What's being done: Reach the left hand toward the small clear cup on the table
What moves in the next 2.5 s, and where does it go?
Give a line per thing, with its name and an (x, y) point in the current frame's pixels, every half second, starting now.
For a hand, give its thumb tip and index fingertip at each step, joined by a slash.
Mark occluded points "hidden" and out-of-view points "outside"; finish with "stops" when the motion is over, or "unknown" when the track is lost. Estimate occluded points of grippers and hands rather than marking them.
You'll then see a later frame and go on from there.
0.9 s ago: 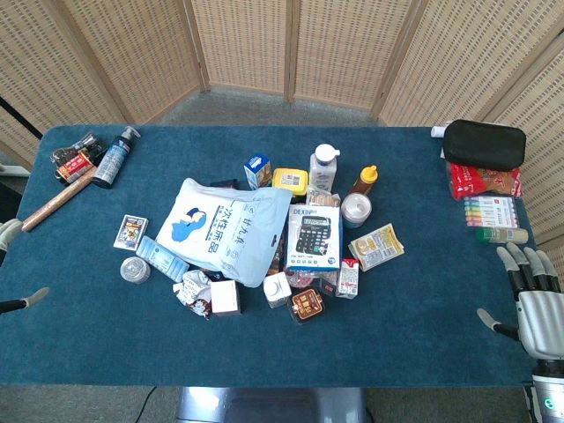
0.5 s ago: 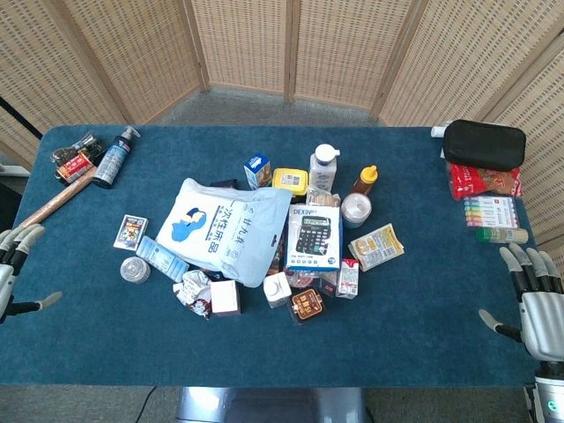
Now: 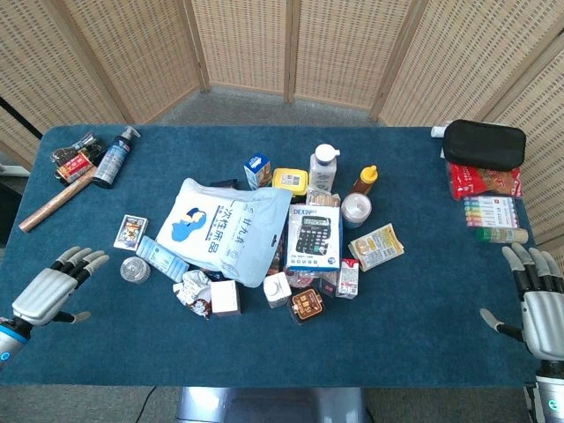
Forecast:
small clear cup: (135, 270) (135, 270) (135, 270) (128, 269) (115, 251) (103, 225)
left hand: (89, 315)/(108, 257) (108, 305)/(128, 250) (125, 298)/(143, 251) (125, 289)/(135, 253) (117, 268)/(120, 236) (107, 245)/(107, 209)
right hand: (482, 310)/(504, 249) (486, 309)/(510, 248) (490, 309)/(516, 247) stops

